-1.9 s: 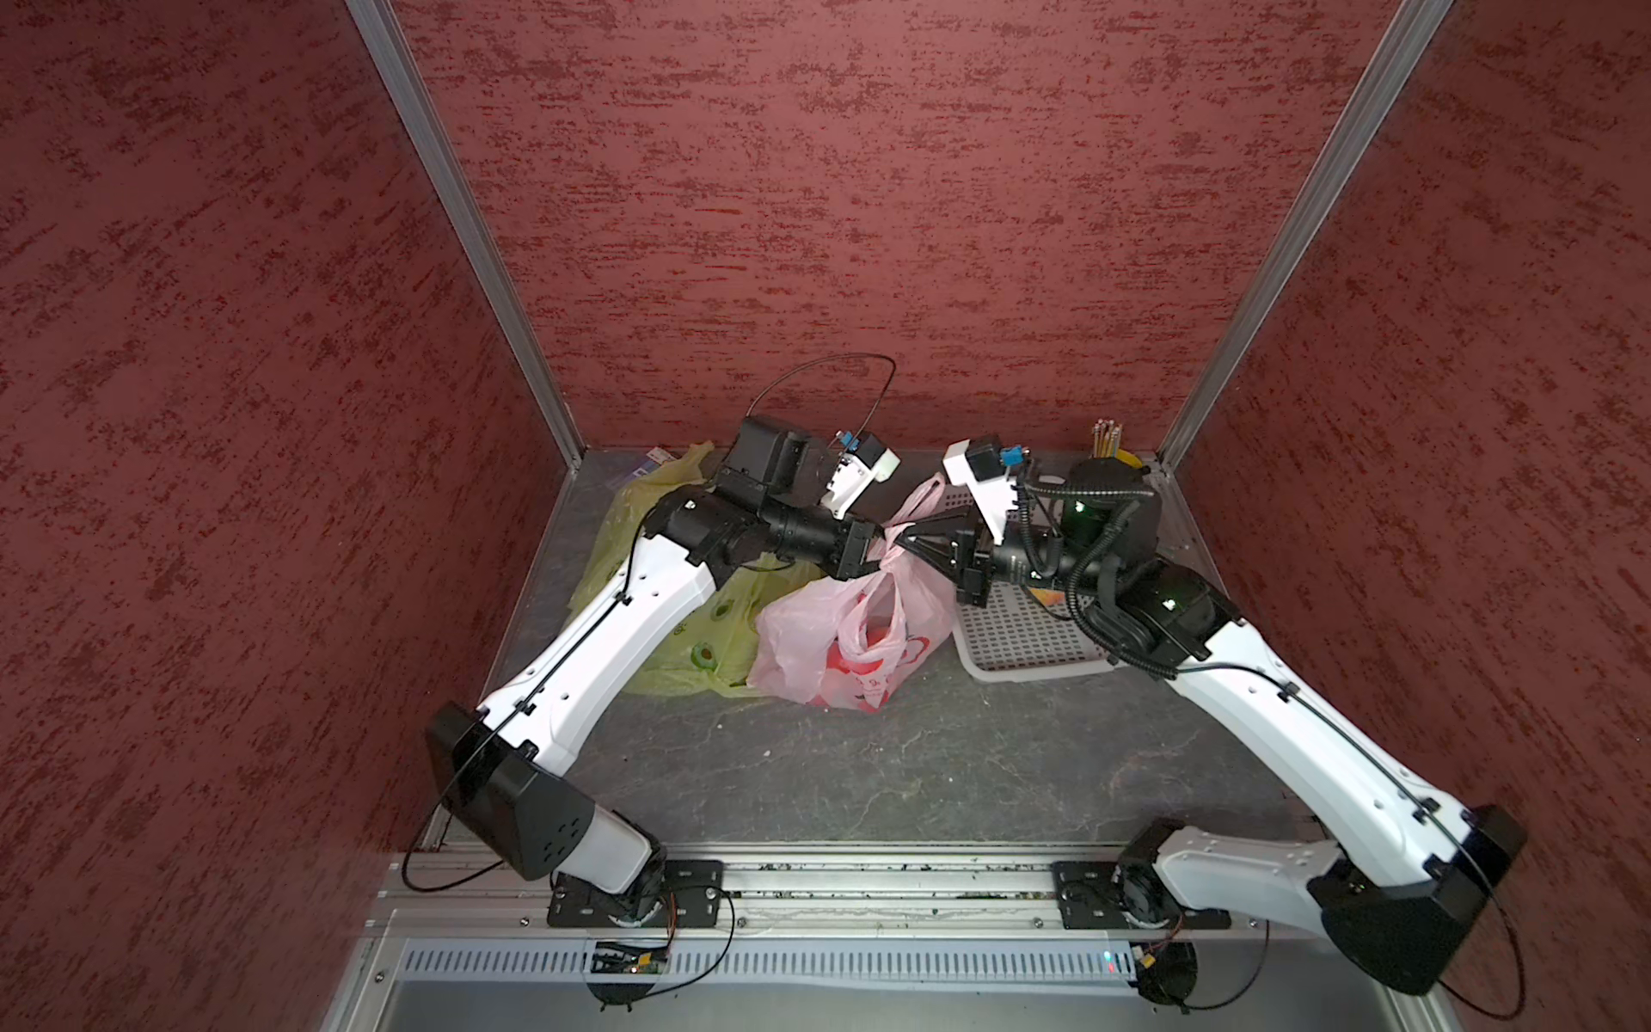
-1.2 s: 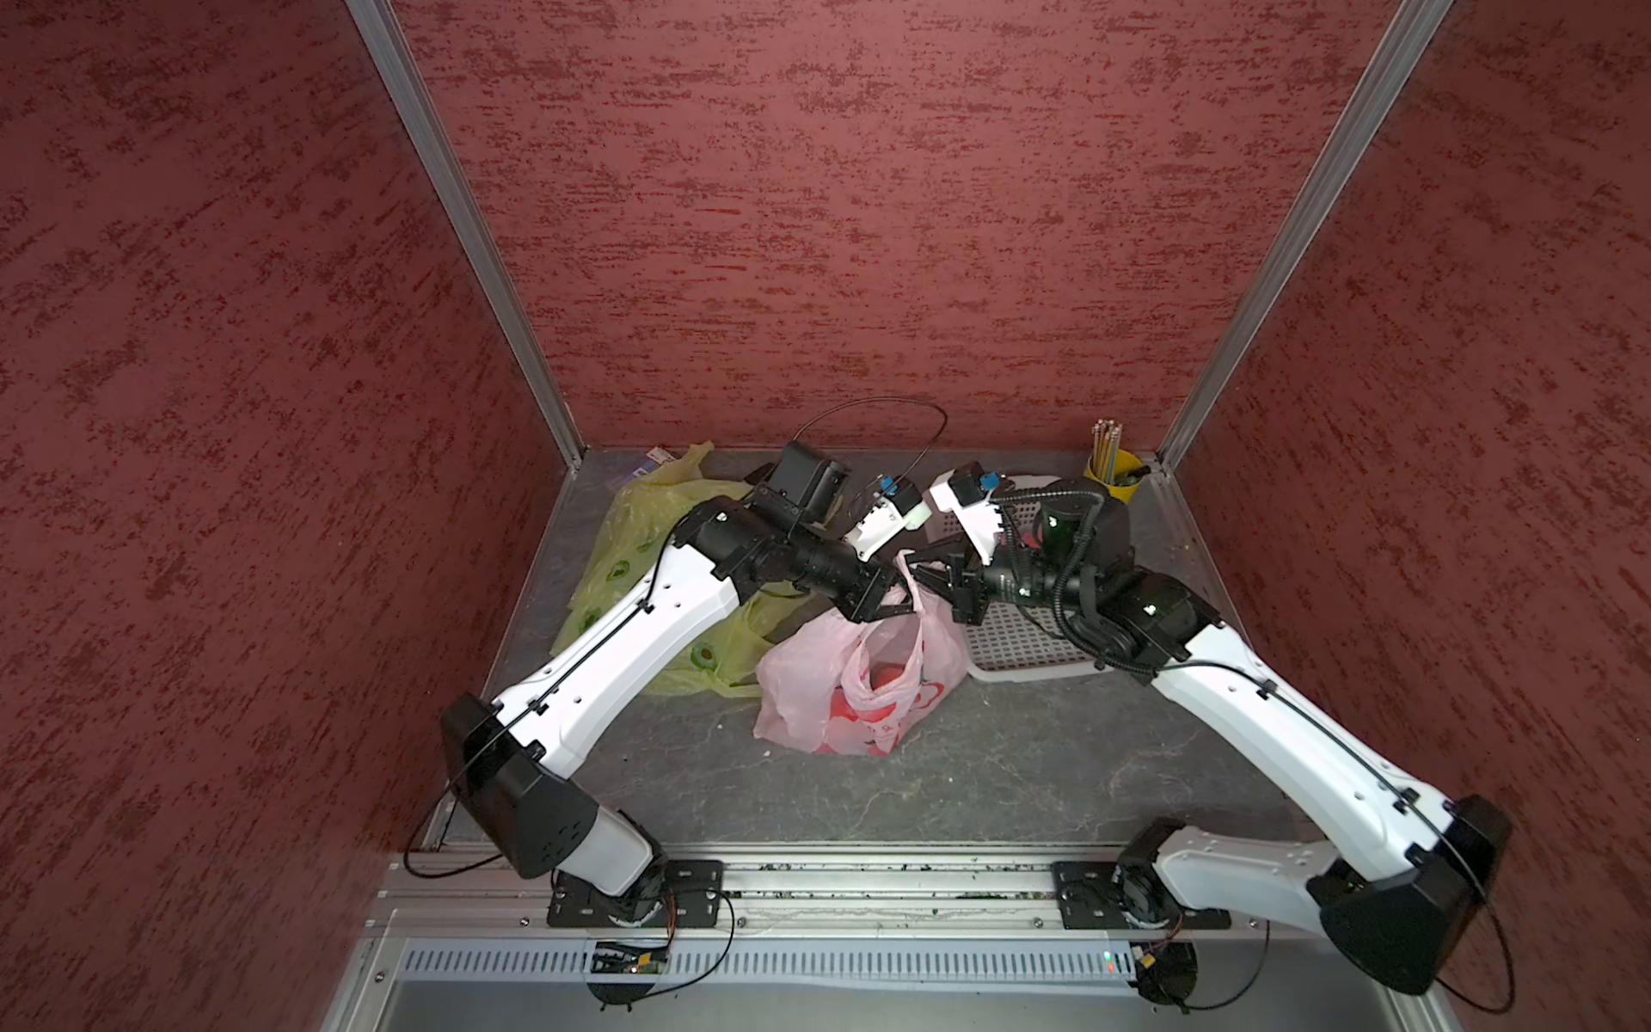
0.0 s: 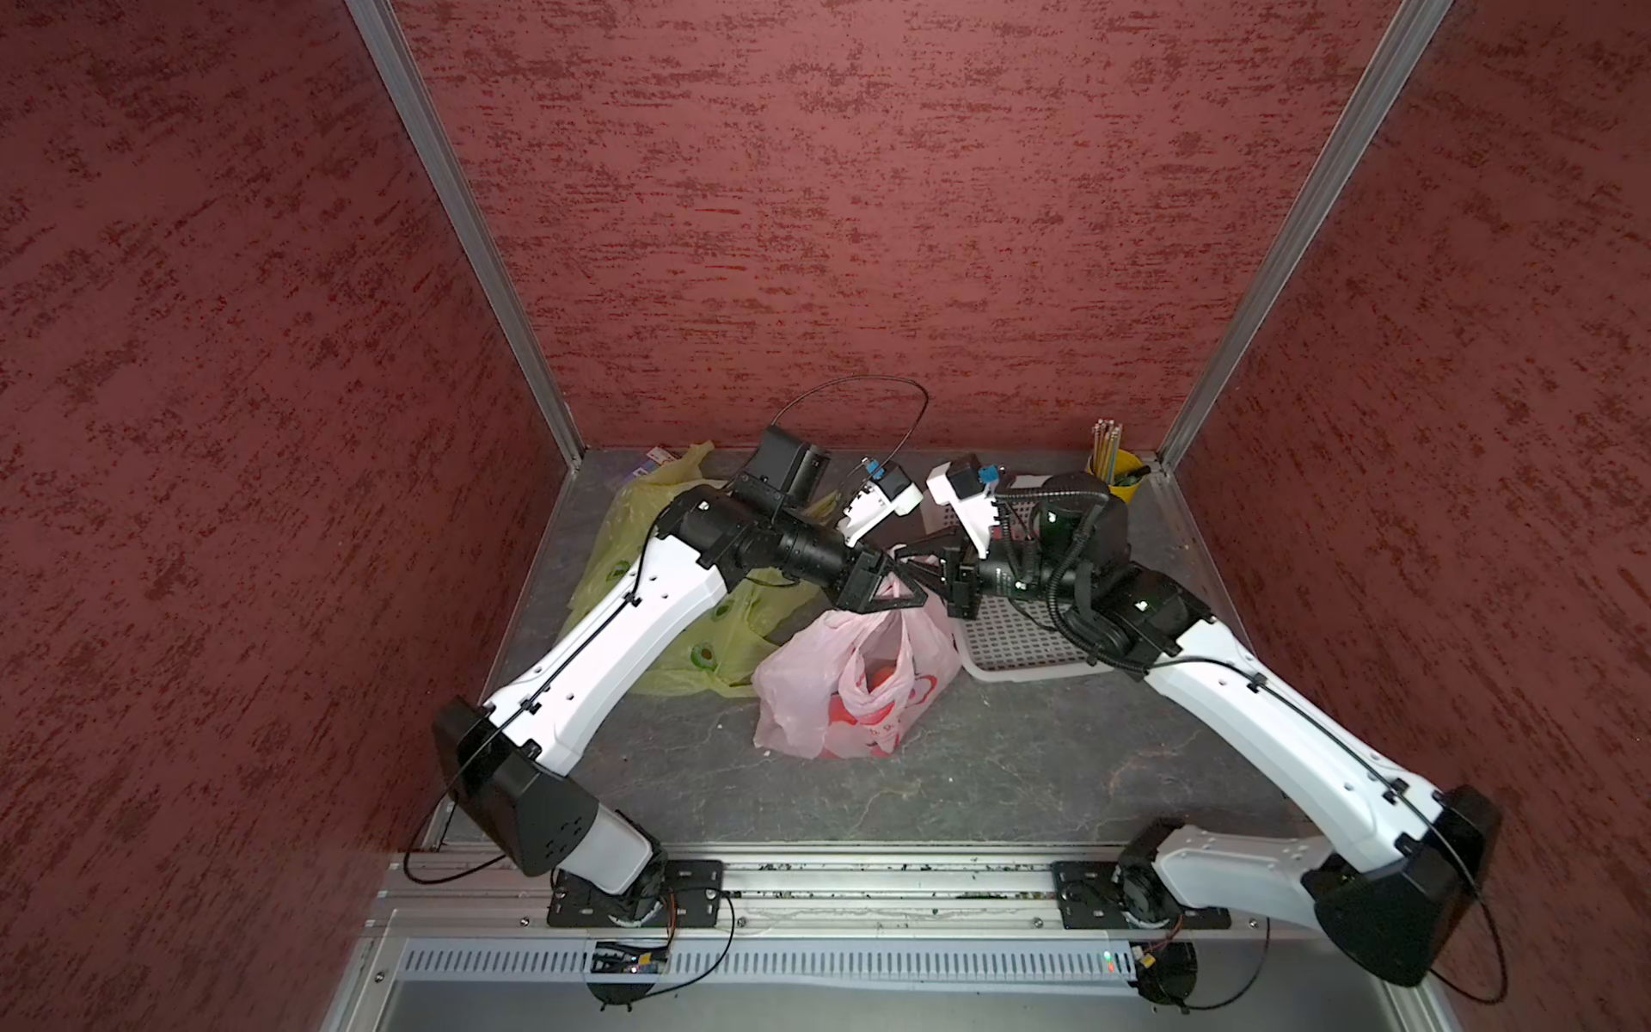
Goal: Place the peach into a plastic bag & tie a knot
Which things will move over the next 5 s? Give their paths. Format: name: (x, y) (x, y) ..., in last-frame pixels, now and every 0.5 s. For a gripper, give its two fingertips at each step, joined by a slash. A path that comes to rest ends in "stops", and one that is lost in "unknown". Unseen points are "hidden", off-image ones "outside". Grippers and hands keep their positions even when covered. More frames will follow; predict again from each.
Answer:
robot's left gripper: (913, 589)/(923, 600) (916, 595)/(916, 595) (911, 580)/(911, 580) (910, 582)/(910, 582) (909, 582)/(911, 584) (901, 590)/(907, 596) (891, 589)/(891, 589) (882, 589)/(882, 589) (872, 598)/(872, 598) (865, 594)/(877, 596) (869, 605)/(884, 607)
robot's right gripper: (884, 560)/(884, 559) (889, 560)/(894, 553) (895, 533)/(916, 519) (894, 531)/(911, 526) (908, 522)/(908, 522) (921, 518)/(921, 518) (937, 563)/(937, 563) (891, 626)/(891, 626) (869, 625)/(869, 625) stops

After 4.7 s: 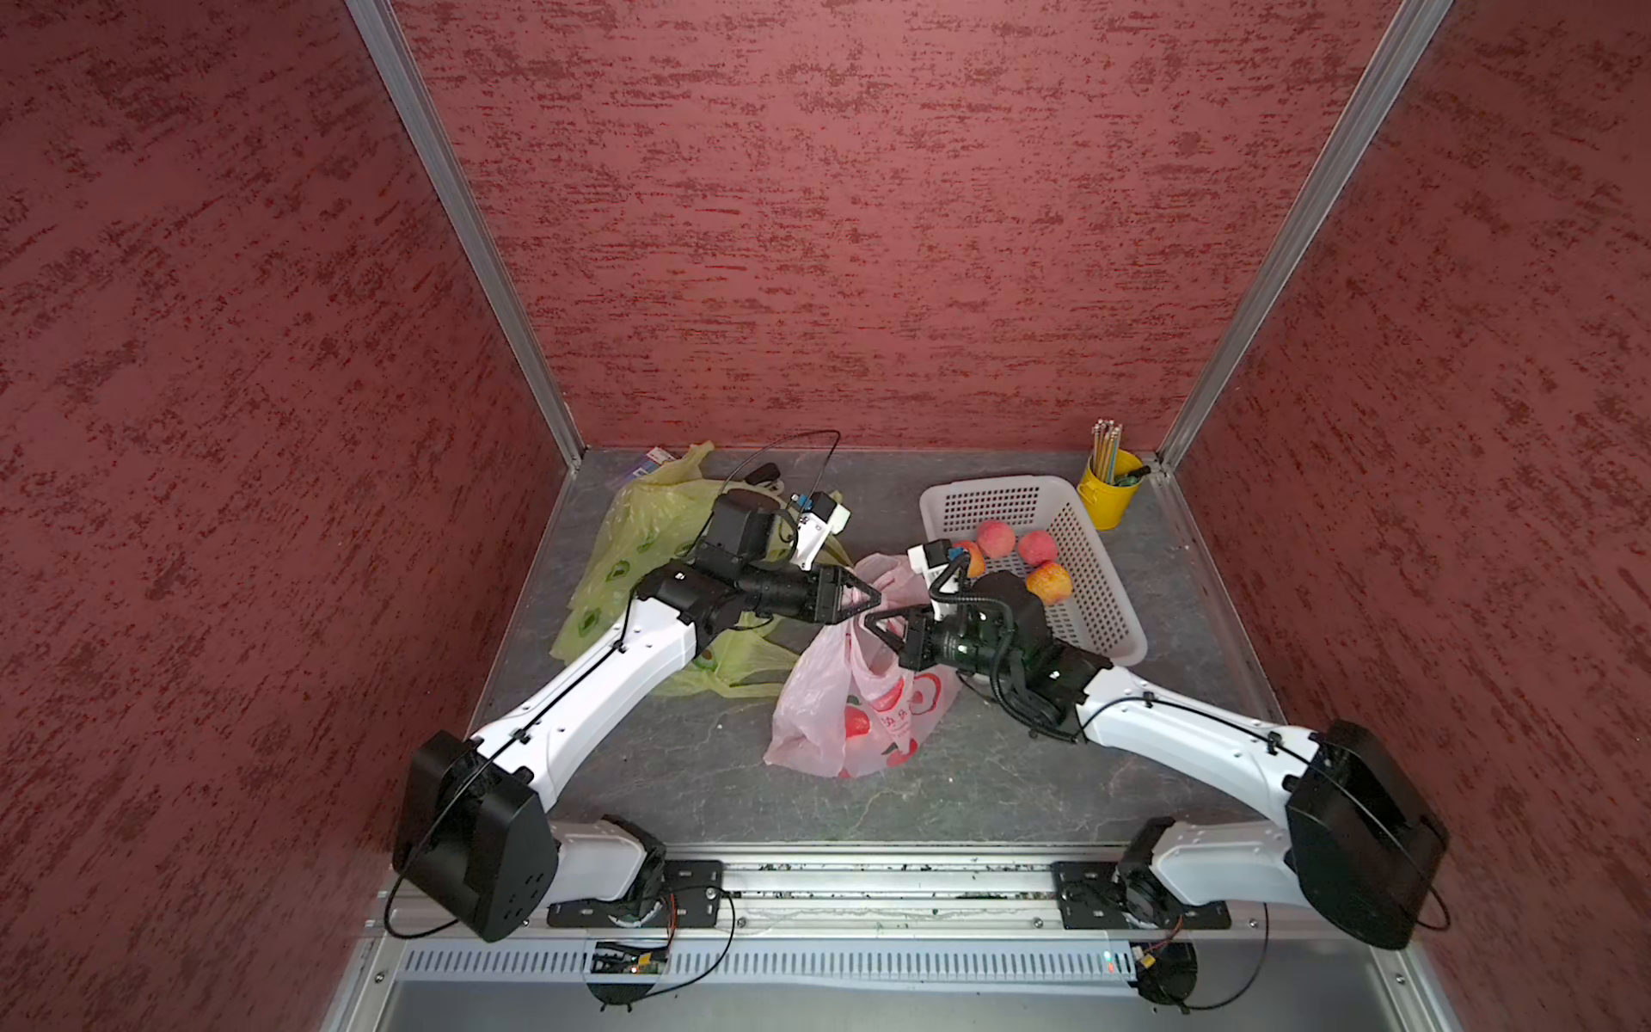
pink plastic bag: (862, 684) (862, 684) (861, 689) (860, 703) (859, 717) (849, 697) (872, 691) (883, 684) (887, 671) (884, 681) (871, 689)
robot's left gripper: (865, 597)/(879, 599) (874, 605)/(882, 606) (888, 608)/(888, 608) (893, 608)/(893, 608) (883, 621)/(883, 621) (879, 618)/(879, 618) (851, 602)/(859, 614) (863, 627)/(878, 643) (861, 636)/(876, 651) (864, 648)/(872, 655) (862, 648)/(862, 648)
robot's right gripper: (865, 622)/(865, 622) (863, 623)/(863, 623) (868, 629)/(868, 628) (886, 603)/(908, 570) (850, 641)/(860, 603) (859, 644)/(860, 640) (876, 636)/(876, 636) (876, 619)/(876, 619) (878, 611)/(878, 611) (880, 616)/(880, 616) (887, 625)/(888, 623)

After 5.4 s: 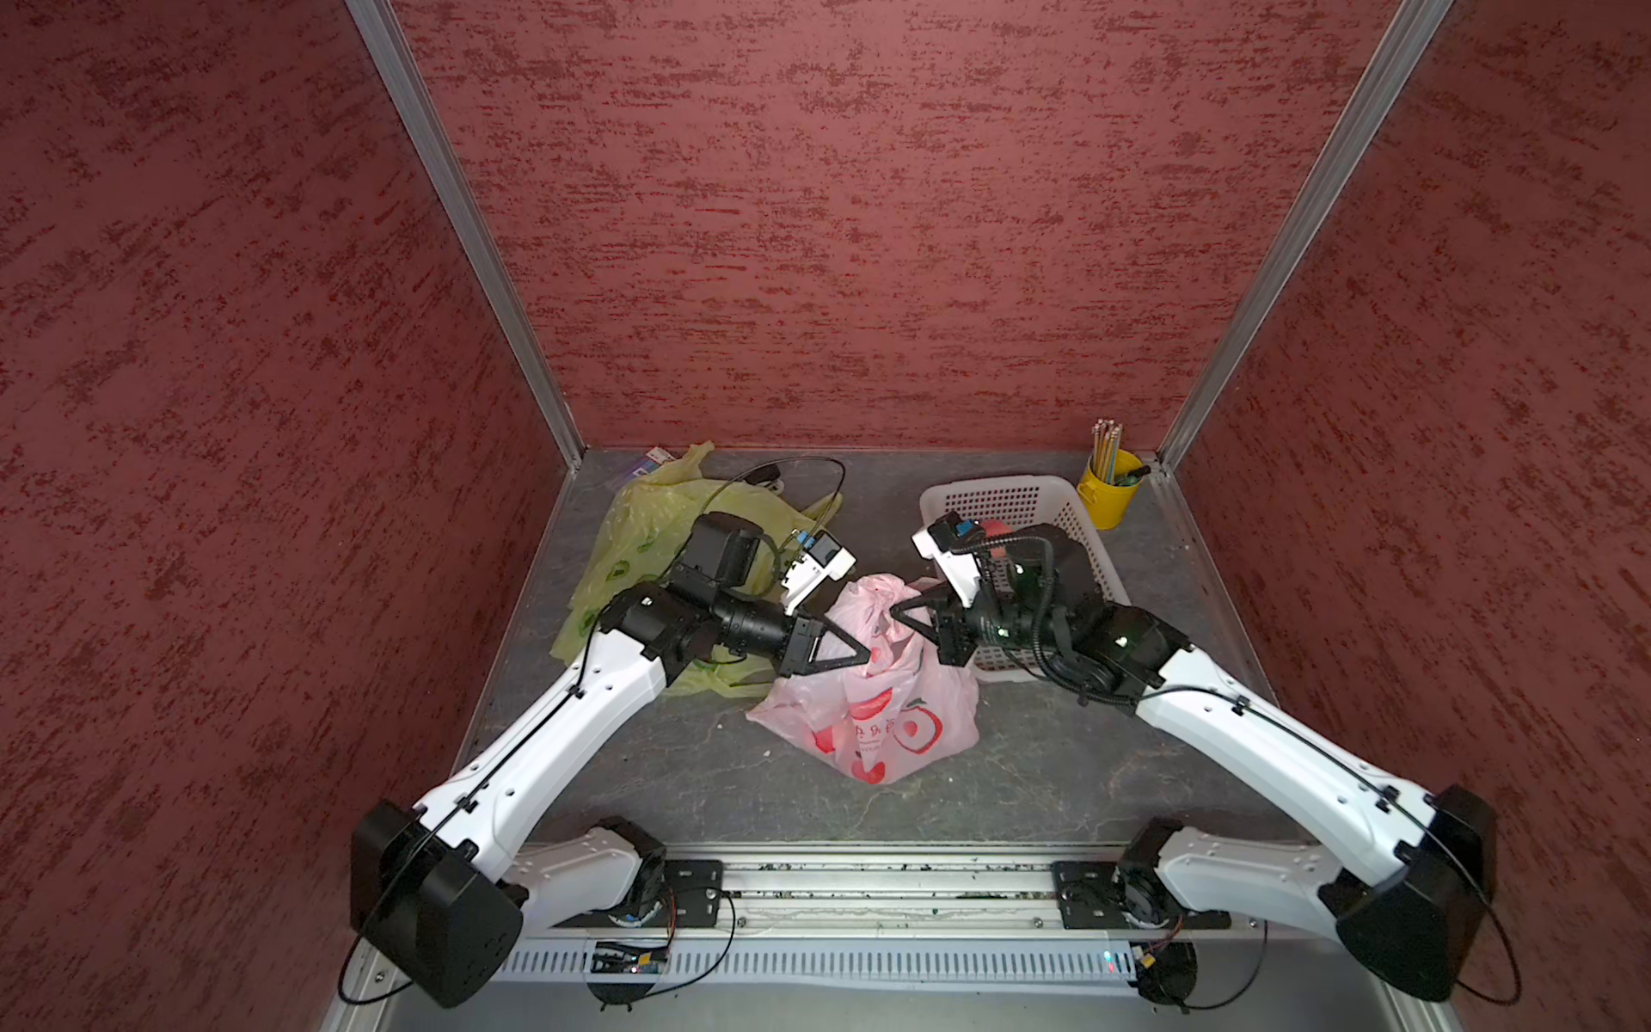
pink plastic bag: (869, 691) (881, 680) (877, 651) (872, 647) (859, 659) (846, 671) (869, 624) (891, 626) (862, 610) (841, 642) (854, 635)
robot's left gripper: (868, 658)/(868, 658) (895, 658)/(895, 658) (903, 636)/(910, 642) (924, 643)/(928, 648) (889, 630)/(902, 645) (805, 631)/(819, 656) (858, 601)/(867, 612) (916, 614)/(918, 616) (870, 599)/(879, 608) (798, 587)/(808, 597) (832, 552)/(842, 558)
robot's right gripper: (892, 612)/(892, 612) (887, 583)/(887, 583) (896, 569)/(896, 569) (903, 552)/(903, 552) (884, 550)/(884, 550) (876, 551)/(876, 551) stops

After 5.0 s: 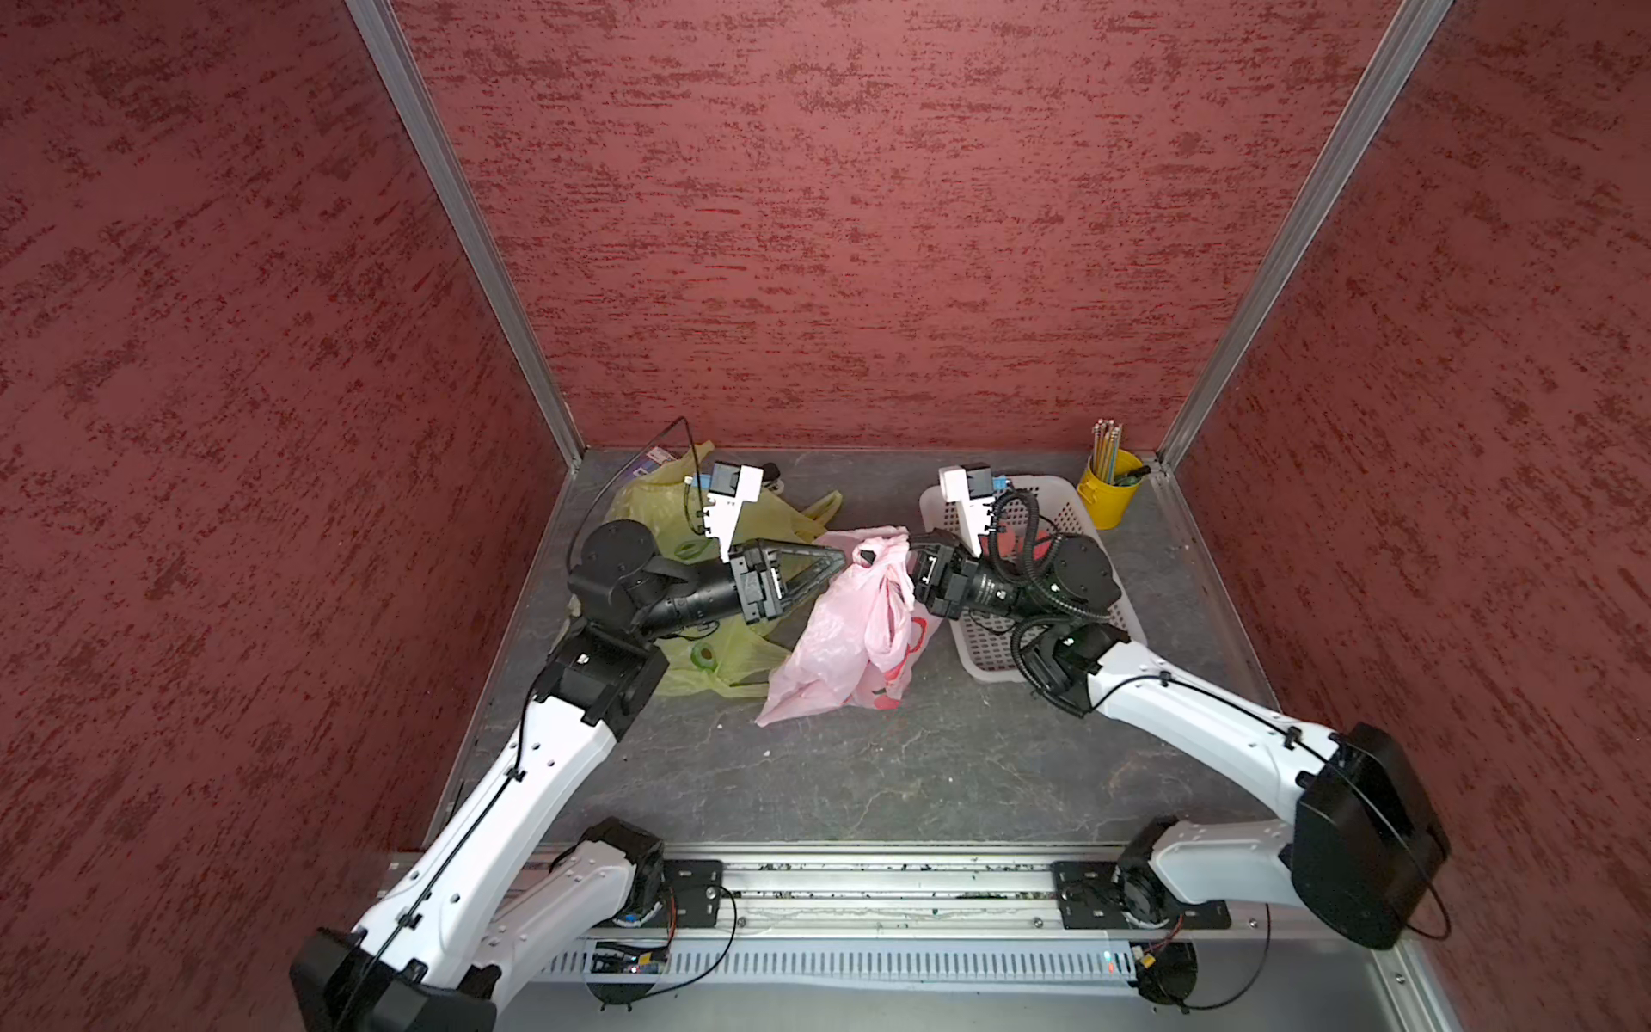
pink plastic bag: (854, 635) (857, 645) (869, 642) (888, 634) (889, 632) (880, 632) (877, 636) (866, 642) (861, 628) (859, 645) (861, 630)
robot's left gripper: (833, 552)/(842, 558) (869, 572)/(882, 579) (889, 584)/(892, 586) (914, 575)/(915, 577) (903, 566)/(903, 566) (898, 566)/(898, 566) (881, 578)/(888, 581) (844, 611)/(862, 618) (804, 556)/(819, 560) (854, 548)/(872, 554) (866, 553)/(879, 556)

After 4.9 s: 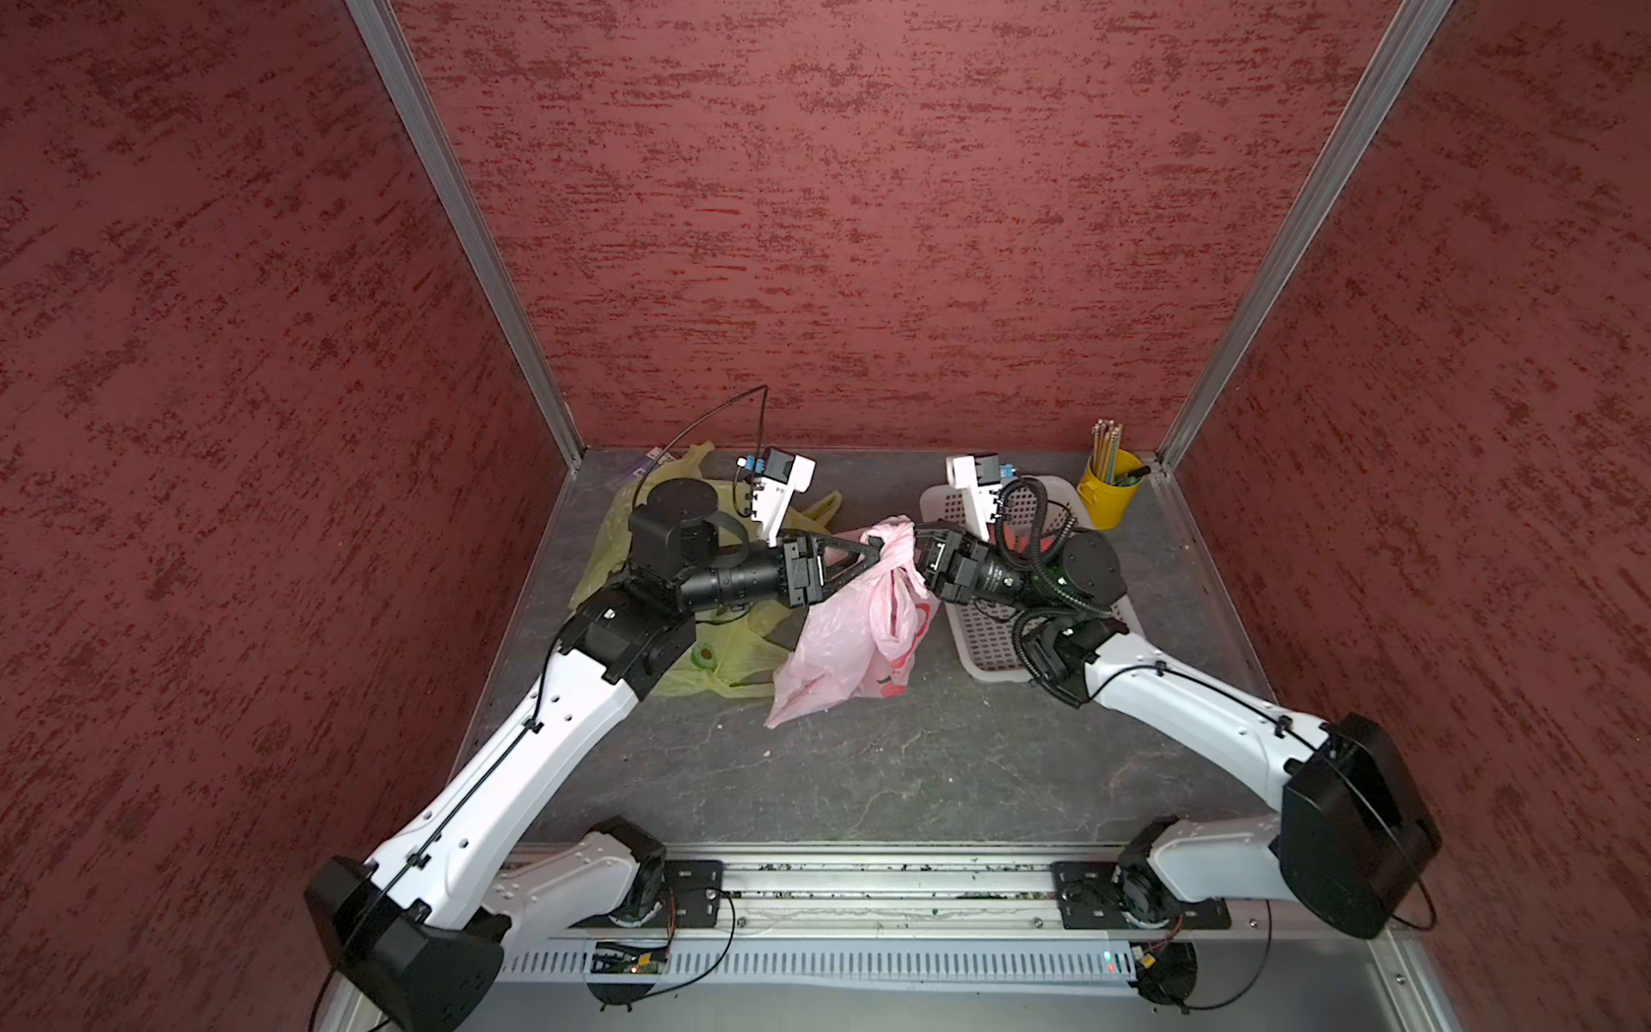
pink plastic bag: (859, 627) (875, 653) (866, 656) (851, 659) (843, 660) (843, 660) (843, 660) (842, 621) (827, 580) (826, 516) (874, 471)
robot's left gripper: (864, 551)/(877, 555) (881, 558)/(886, 560) (874, 576)/(874, 576) (839, 580)/(839, 580) (839, 580)/(839, 580) (840, 580)/(840, 580) (842, 578)/(842, 578) (776, 539)/(776, 539) (692, 527)/(692, 527) (712, 400)/(738, 391) (677, 471)/(732, 452)
robot's right gripper: (873, 532)/(873, 532) (873, 536)/(873, 536) (871, 554)/(871, 554) (893, 586)/(906, 576) (898, 603)/(911, 589) (877, 600)/(887, 588) (869, 600)/(874, 595) (900, 568)/(900, 568) (935, 570)/(936, 570) (906, 420)/(922, 417) (920, 427)/(970, 421)

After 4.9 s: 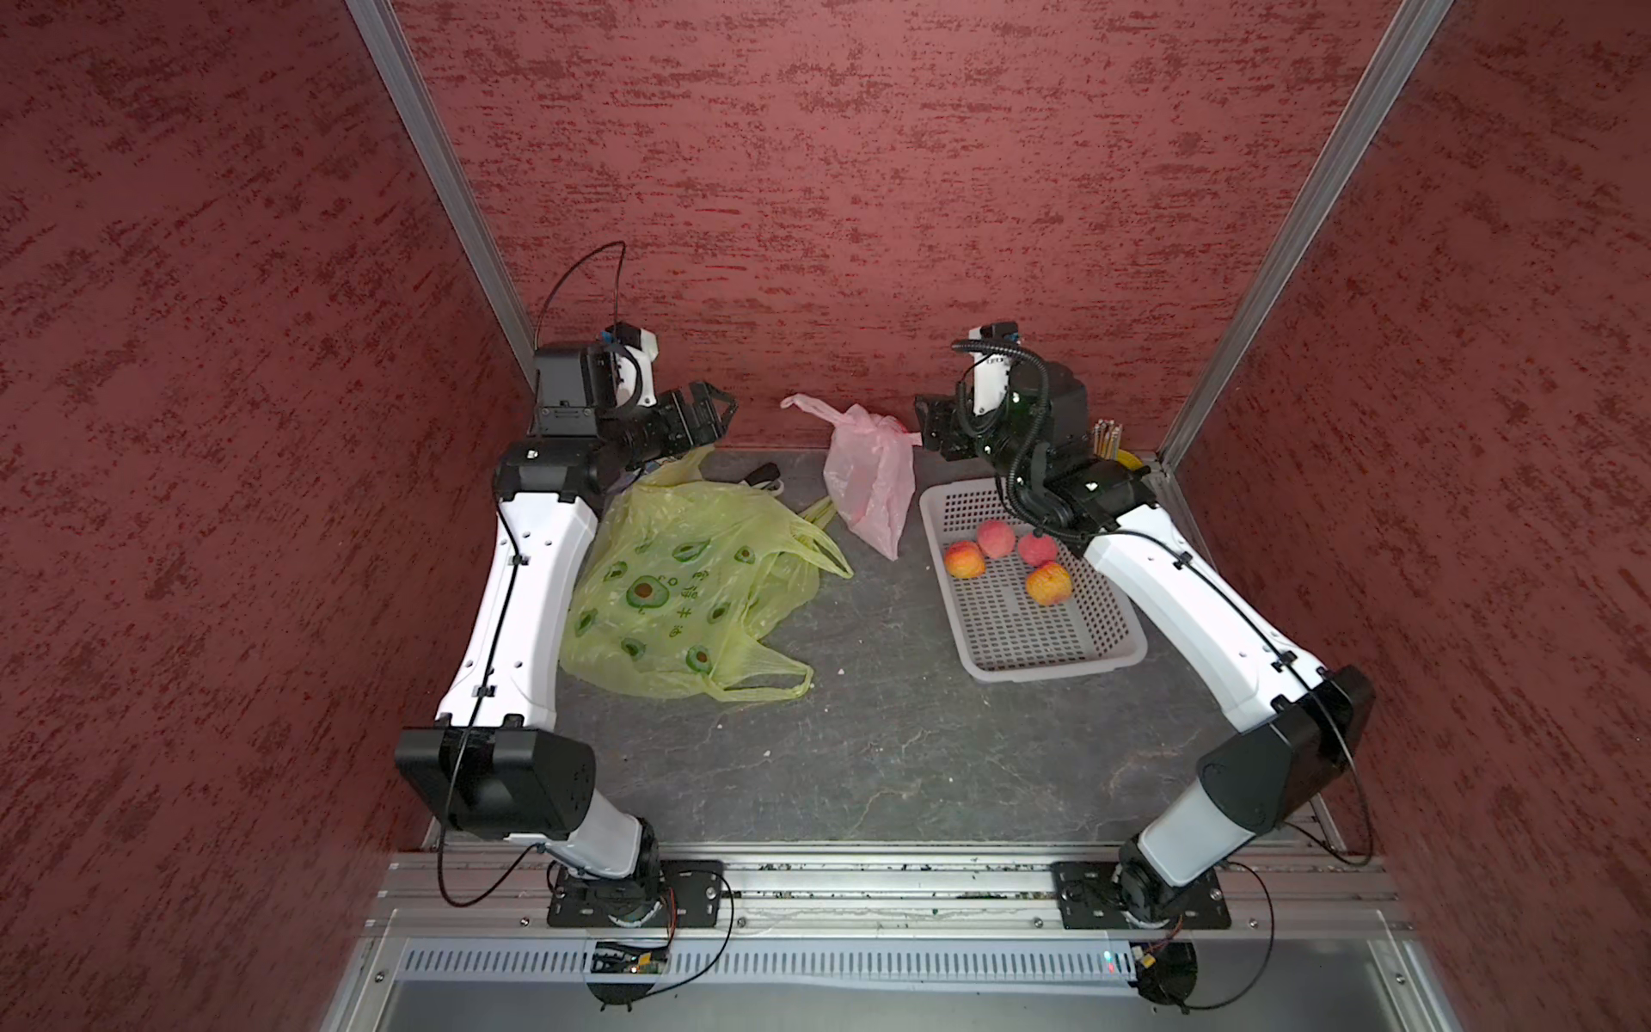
green avocado-print plastic bag: (689, 591) (689, 591) (689, 591) (689, 591) (694, 591) (707, 604) (767, 609) (809, 611) (825, 607) stops
red-orange peach: (962, 560) (962, 560) (962, 560) (962, 560) (962, 560) (962, 560) (962, 560) hidden (991, 529) (936, 540) (891, 556)
robot's left gripper: (678, 420)/(733, 402) (717, 607)/(770, 592) (715, 606)/(763, 596) (717, 600)/(756, 595) (723, 599)/(737, 597) (719, 578)/(719, 578) (769, 571)/(769, 571) (824, 586)/(824, 586) (834, 572)/(834, 572) stops
robot's right gripper: (919, 397)/(972, 392) (923, 509)/(963, 504) (925, 559)/(953, 556) (923, 561)/(954, 558) (927, 563)/(958, 560) (955, 555)/(997, 557) (966, 568)/(1009, 574) (947, 551)/(987, 559) (967, 559)/(993, 565) (948, 530)/(963, 525) (874, 571)/(891, 567)

